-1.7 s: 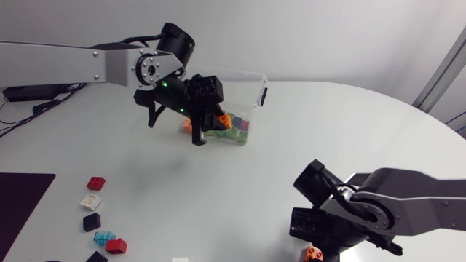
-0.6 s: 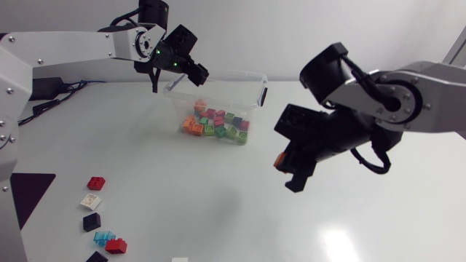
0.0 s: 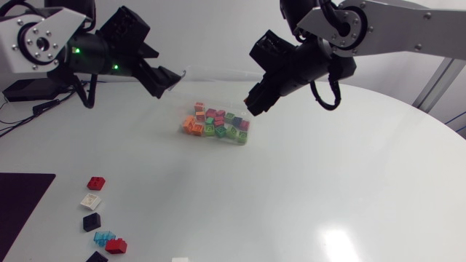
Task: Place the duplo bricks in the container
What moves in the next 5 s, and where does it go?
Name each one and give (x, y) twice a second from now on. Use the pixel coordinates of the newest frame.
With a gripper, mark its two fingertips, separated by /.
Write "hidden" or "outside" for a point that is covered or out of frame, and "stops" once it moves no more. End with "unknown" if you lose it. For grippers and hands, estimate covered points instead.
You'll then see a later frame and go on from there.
orange duplo brick: (249, 100) hidden hidden (232, 119) (232, 124) stops
white duplo brick: (180, 261) (180, 261) (180, 261) (180, 261) hidden (187, 245) (192, 213) (197, 187) hidden hidden hidden
dark green duplo brick: hidden hidden hidden hidden hidden hidden hidden hidden hidden (263, 159) (256, 134)
robot's left gripper: (160, 59)/(182, 84) (159, 106)/(174, 138) (169, 182)/(164, 228) (182, 231)/outside (185, 247)/outside (185, 257)/outside (193, 214)/(193, 223) (199, 165)/(200, 173) (200, 90)/(205, 96) (204, 73)/(209, 77) (191, 61)/(209, 73)
robot's right gripper: (247, 109)/(253, 102) (237, 86)/(244, 81) (231, 85)/(248, 73) (258, 112)/(279, 91) (287, 205)/(295, 168) outside/(288, 234) outside outside outside/(285, 254) (269, 189)/(270, 180) (252, 127)/(256, 120)

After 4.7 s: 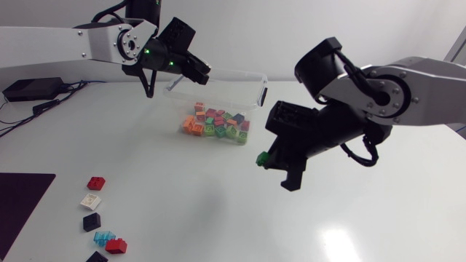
dark green duplo brick: (263, 159) (253, 121) (243, 82) (241, 105) (244, 131) stops
lime green duplo brick: hidden hidden hidden hidden hidden hidden hidden (165, 239) (170, 201) (172, 192) (187, 123)
robot's left gripper: (205, 70)/(210, 73) (178, 58)/(199, 70) (142, 54)/(169, 72) (157, 126)/(168, 157) (159, 202)/(148, 243) (157, 245)/outside (163, 260)/outside (170, 245)/(167, 258) (174, 202)/(174, 213) (176, 193)/(176, 205) (190, 122)/(194, 133)
robot's right gripper: (265, 171)/(267, 162) (247, 104)/(251, 98) (240, 75)/(245, 71) (231, 81)/(247, 70) (253, 99)/(274, 80) (276, 160)/(295, 132) (304, 234)/(311, 194) outside/(315, 251) outside outside (299, 250)/(297, 237)

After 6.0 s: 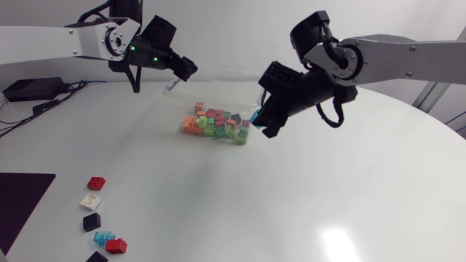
lime green duplo brick: (203, 122) (211, 127) stops
translucent blue duplo brick: (257, 119) (243, 82) (239, 74) (228, 107) (226, 114) stops
red duplo brick: (116, 246) (116, 246) (116, 246) (116, 246) (116, 246) (116, 246) (116, 246) (120, 229) (125, 210) (138, 178) (167, 125)
robot's left gripper: (179, 61)/(198, 73) (136, 42)/(162, 55) (127, 86)/(150, 104) (128, 147)/(141, 176) (124, 194)/(120, 232) (122, 221)/(111, 260) (127, 239)/(120, 261) (127, 241)/(125, 251) (134, 204)/(132, 213) (141, 188)/(140, 197) (172, 125)/(174, 133)
robot's right gripper: (253, 127)/(258, 120) (240, 90)/(246, 84) (235, 80)/(249, 70) (258, 75)/(281, 62) (292, 81)/(320, 69) (320, 98)/(351, 89) (352, 105)/(388, 98) (370, 119)/(409, 114) (382, 129)/(423, 126) (384, 136)/(429, 130) (399, 142)/(447, 146)

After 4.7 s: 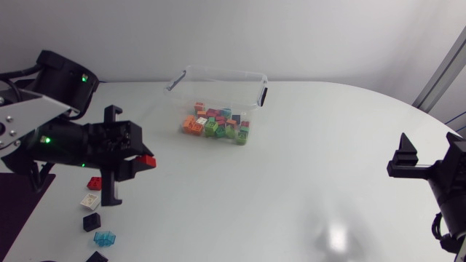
red duplo brick: (146, 162) (177, 108) (195, 78) (205, 72) (202, 101) (195, 115) stops
red duplo brick: (96, 183) (96, 183) (96, 183) (96, 183) (96, 183) (96, 183) (96, 183) (96, 183) (96, 183) (114, 152) (163, 95)
robot's left gripper: (152, 163)/(152, 172) (182, 104)/(185, 112) (198, 76)/(202, 82) (206, 64)/(211, 68) (192, 70)/(209, 86) (106, 75)/(130, 102) (87, 136)/(110, 155) (84, 171)/(109, 179) (93, 183)/(106, 187) (111, 151)/(119, 155) (159, 94)/(167, 97)
robot's right gripper: (394, 138)/(442, 138) (403, 143)/(453, 148) (406, 152)/(457, 156) (394, 164)/(442, 167) stops

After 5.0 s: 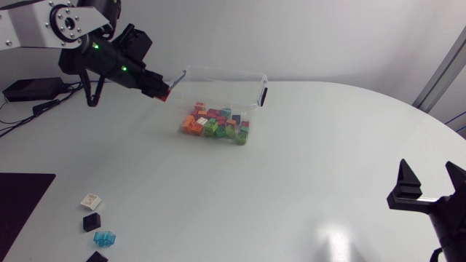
red duplo brick: (163, 95) (196, 66) (204, 83) (201, 123) stops
white duplo brick: (90, 202) (90, 202) (90, 202) (90, 202) (90, 202) (90, 202) (90, 202) (106, 182) (129, 151) hidden hidden
robot's left gripper: (159, 94)/(167, 97) (195, 60)/(203, 64) (201, 63)/(213, 69) (151, 76)/(175, 85) (82, 141)/(106, 155) (78, 190)/(99, 203) (89, 202)/(102, 210) (99, 181)/(105, 186) (143, 132)/(149, 138) (181, 91)/(187, 95) (198, 68)/(204, 72)

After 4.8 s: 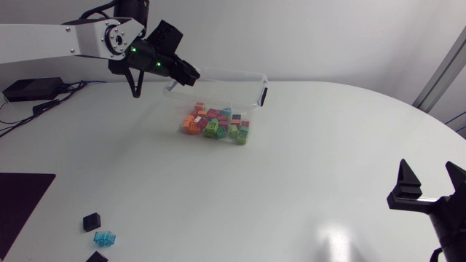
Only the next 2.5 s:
robot's left gripper: (193, 75)/(199, 79) (200, 77)/(216, 86) (119, 74)/(144, 87) (93, 181)/(103, 208) (99, 214)/(88, 253) (114, 228)/(103, 257)

